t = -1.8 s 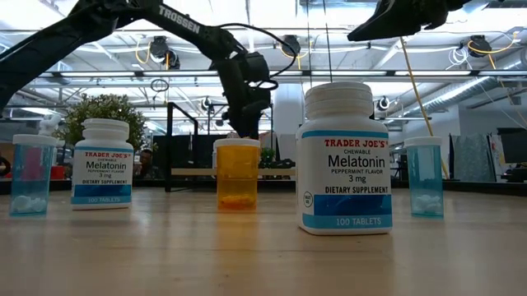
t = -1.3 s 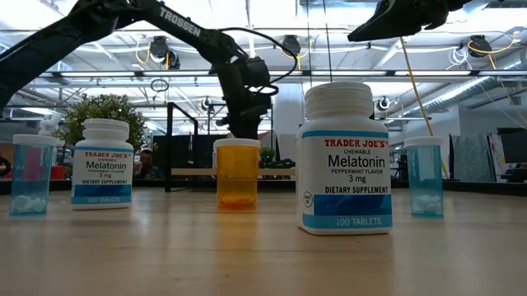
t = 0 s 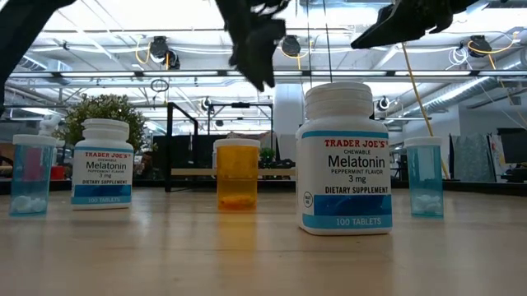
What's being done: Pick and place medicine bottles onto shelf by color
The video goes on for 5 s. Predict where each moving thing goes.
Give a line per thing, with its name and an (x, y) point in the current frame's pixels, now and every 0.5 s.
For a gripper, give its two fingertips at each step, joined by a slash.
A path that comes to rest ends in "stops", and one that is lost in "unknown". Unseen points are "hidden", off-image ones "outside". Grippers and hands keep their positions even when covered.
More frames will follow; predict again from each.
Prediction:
wide orange pill bottle: (237, 175) (237, 175) (237, 175) (237, 175) (237, 175) (237, 175) (238, 175) (238, 174) (244, 167) (249, 125) (247, 78)
robot's left gripper: (263, 90)/(272, 87) (266, 92)/(278, 91) (257, 64)/(270, 46) (257, 61)/(265, 38) (244, 101)/(255, 84) (240, 126)/(253, 117) (237, 154)/(248, 153) (238, 157)/(245, 157) (246, 156)/(250, 156) (254, 115)/(258, 109) (240, 73)/(245, 62)
robot's right gripper: (357, 46)/(352, 47) (365, 58)/(360, 62) (373, 66)/(368, 74) (375, 33)/(365, 46) (371, 21)/(360, 32) (367, 20)/(356, 30) (367, 20)/(357, 31) (367, 20)/(357, 32) (369, 25)/(359, 37) (378, 44)/(367, 55) (372, 36)/(360, 41)

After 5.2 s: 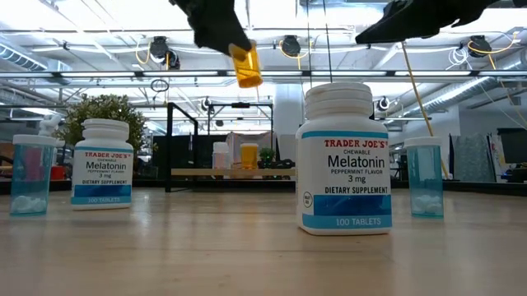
wide orange pill bottle: (245, 64) (247, 90) (248, 116) (249, 132) (250, 147) (250, 152) stops
robot's left gripper: (245, 60)/(250, 50) (244, 63)/(251, 57) (246, 110)/(255, 109) (249, 128)/(259, 128) (247, 139)/(258, 140) (247, 143)/(257, 144) (246, 146)/(256, 146) (246, 146)/(256, 147) (242, 143)/(257, 145) (241, 91)/(256, 86) (226, 71)/(237, 67)
robot's right gripper: (366, 38)/(356, 42) (363, 41)/(355, 45) (365, 45)/(357, 49) (366, 47)/(358, 51) (367, 49)/(359, 53) (367, 49)/(359, 53) (367, 49)/(359, 53) (367, 49)/(359, 53) (367, 49)/(359, 53) (367, 49)/(359, 53) (365, 39)/(358, 48)

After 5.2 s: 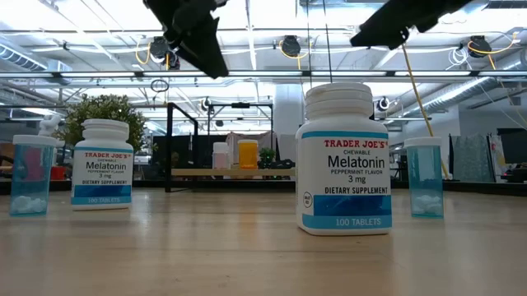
robot's left gripper: (217, 77)/(227, 76) (198, 78)/(206, 76) (196, 76)/(201, 72) (209, 71)/(214, 63) stops
robot's right gripper: (360, 31)/(352, 44) (349, 53)/(336, 68) (347, 48)/(334, 64) (347, 49)/(335, 65) (355, 68)/(342, 82) (378, 85)/(365, 99) (374, 110)/(364, 116) (369, 144)/(358, 144) (369, 164)/(360, 164) (365, 162)/(358, 163) (364, 162)/(358, 163)

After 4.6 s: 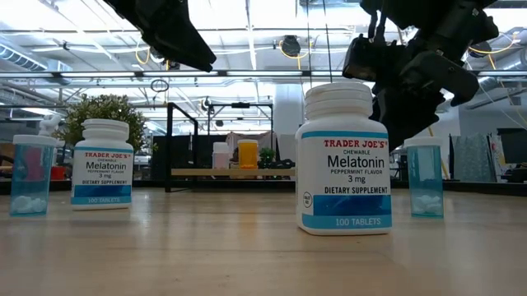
slim orange pill bottle: hidden hidden (313, 107) (287, 83) (278, 109) (277, 142) (277, 145) (275, 147) (276, 147) (273, 148) (274, 153)
robot's left gripper: (212, 70)/(216, 61) (212, 70)/(216, 61) (213, 70)/(216, 62) (213, 70)/(216, 63) (217, 67)/(221, 59) (217, 69)/(222, 60) (218, 68)/(222, 60) (218, 68)/(223, 59) (221, 64)/(226, 54) (224, 60)/(230, 48) (225, 59)/(230, 48)
robot's right gripper: (365, 162)/(358, 163) (362, 159)/(356, 160) (311, 100)/(312, 105) (286, 72)/(290, 75) (277, 99)/(280, 101) (275, 130)/(279, 132) (276, 134)/(280, 136) (274, 139)/(278, 140) (274, 136)/(279, 137) (272, 138)/(277, 139) (272, 143)/(276, 144)

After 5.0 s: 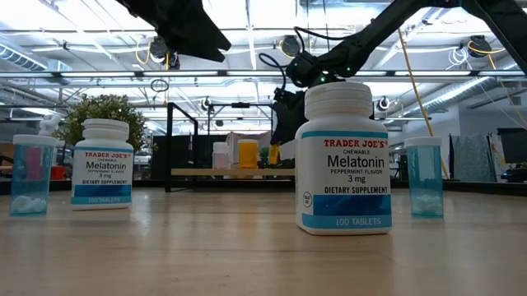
robot's left gripper: (225, 59)/(230, 48) (227, 58)/(232, 47) (227, 58)/(232, 45) (227, 58)/(232, 45) (227, 58)/(232, 46) (227, 57)/(232, 43) (226, 42)/(228, 21) (171, 41)/(156, 2) (53, 71)/outside outside outside
robot's right gripper: (272, 143)/(276, 144) (275, 146)/(279, 147) (277, 148)/(282, 149) (276, 147)/(281, 148) (273, 143)/(278, 145) (287, 107)/(291, 110) (328, 64)/(328, 70) (353, 40)/(348, 46) (357, 29)/(351, 37) stops

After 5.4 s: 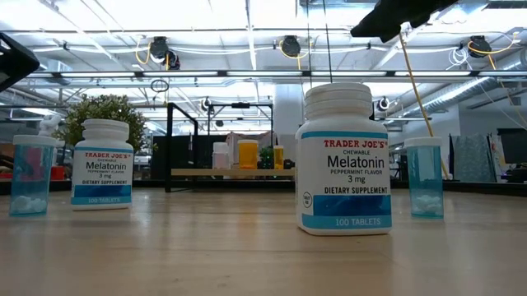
slim orange pill bottle: hidden hidden hidden (236, 45) (262, 53) (269, 78) (280, 105) (284, 128) (283, 140) (282, 146) (281, 151)
robot's left gripper: outside outside (122, 85)/(97, 65) (251, 30)/(249, 17) (266, 42)/(270, 36) (268, 69)/(273, 66) (283, 94)/(289, 92) (287, 118)/(294, 117) (283, 128)/(290, 127) (283, 137)/(290, 137) (281, 141)/(289, 141)
robot's right gripper: (360, 26)/(352, 34) (360, 26)/(352, 34) (360, 27)/(353, 35) (361, 27)/(353, 34) (361, 28)/(353, 34) (361, 28)/(352, 33) (358, 37)/(353, 39) (369, 28)/(363, 31) stops

